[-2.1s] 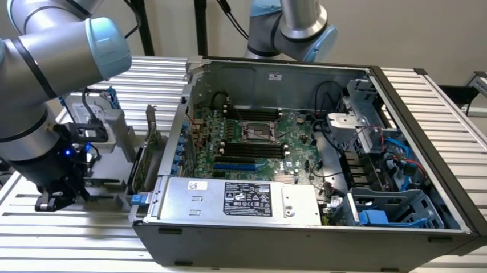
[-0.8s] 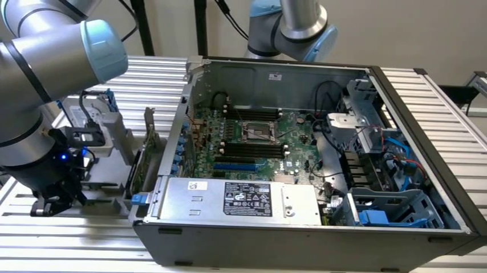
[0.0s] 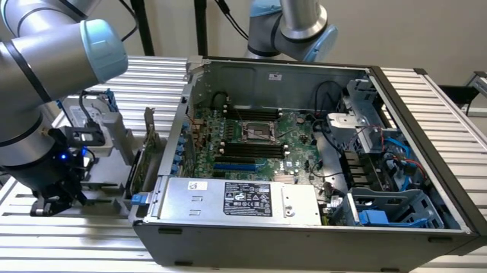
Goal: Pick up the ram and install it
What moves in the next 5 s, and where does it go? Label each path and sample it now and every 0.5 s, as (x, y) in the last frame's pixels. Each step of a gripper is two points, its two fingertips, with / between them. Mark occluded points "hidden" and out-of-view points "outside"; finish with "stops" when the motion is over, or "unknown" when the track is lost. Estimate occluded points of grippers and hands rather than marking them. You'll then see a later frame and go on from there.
green RAM stick: (75, 202) (75, 201) (75, 200) (72, 197) (68, 193) (62, 187) (58, 181) (56, 174) (60, 166) (69, 159) (77, 151)
gripper: (80, 202)/(79, 204) (80, 202)/(79, 203) (79, 200)/(78, 202) (77, 198)/(76, 200) (74, 195)/(73, 196) (69, 188)/(69, 190) (65, 181)/(64, 183) (61, 174)/(60, 176) (60, 166)/(60, 168) (66, 159)/(65, 161) (74, 152)/(73, 153)

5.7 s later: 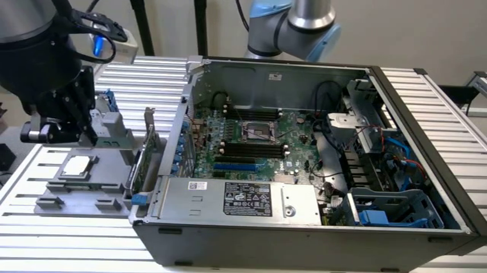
green RAM stick: (88, 141) (101, 136) (115, 131) (128, 126) (143, 123) (158, 123) (174, 123) (190, 123) (204, 123) (215, 121) (225, 117)
gripper: (91, 141)/(90, 143) (104, 134)/(104, 135) (119, 127)/(118, 129) (134, 123)/(134, 125) (150, 121)/(150, 123) (166, 121)/(166, 123) (182, 121)/(182, 123) (198, 122)/(198, 124) (213, 122)/(212, 124) (222, 119)/(222, 121) (230, 115)/(230, 117)

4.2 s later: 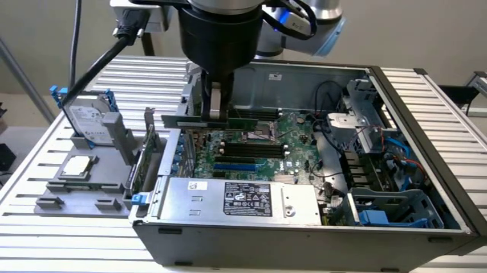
green RAM stick: (209, 123) (219, 119) (228, 115) (234, 111) (241, 106) (246, 104) (250, 103) (253, 103) (256, 103) stops
gripper: (217, 121)/(217, 123) (225, 117)/(225, 119) (233, 113)/(233, 115) (241, 109)/(241, 111) (247, 105)/(247, 106) (251, 102)/(251, 104) (255, 102)/(255, 103) (261, 101)/(261, 103) stops

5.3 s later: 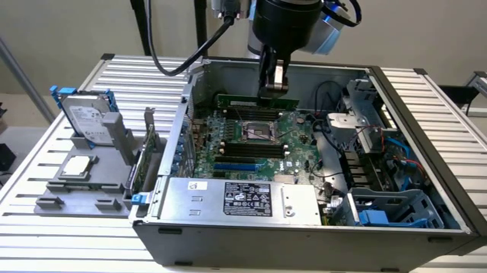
green RAM stick: (258, 102) (259, 105) (260, 106) (260, 105) (260, 105) (260, 105) (259, 107) (259, 111) (259, 114) (258, 118) (258, 122)
gripper: (263, 101)/(263, 103) (263, 104)/(263, 105) (264, 105)/(264, 106) (264, 104)/(264, 106) (264, 103)/(264, 105) (263, 104)/(263, 105) (263, 106)/(263, 107) (262, 110)/(262, 111) (262, 113)/(262, 114) (261, 116)/(261, 118) (261, 120)/(261, 121)

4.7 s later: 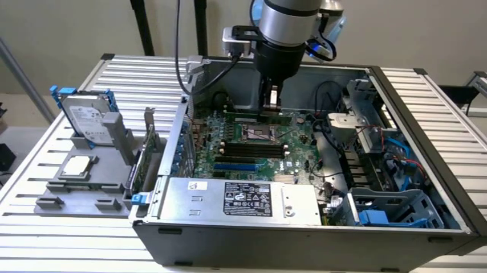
green RAM stick: (258, 119) (257, 123) (257, 127) (257, 131) (256, 135) (256, 139) (255, 143) (255, 145) stops
gripper: (261, 118)/(261, 119) (260, 121)/(261, 122) (260, 125)/(260, 126) (260, 129)/(260, 130) (259, 133)/(259, 134) (259, 137)/(259, 138) (259, 140)/(259, 141) (259, 142)/(259, 144) stops

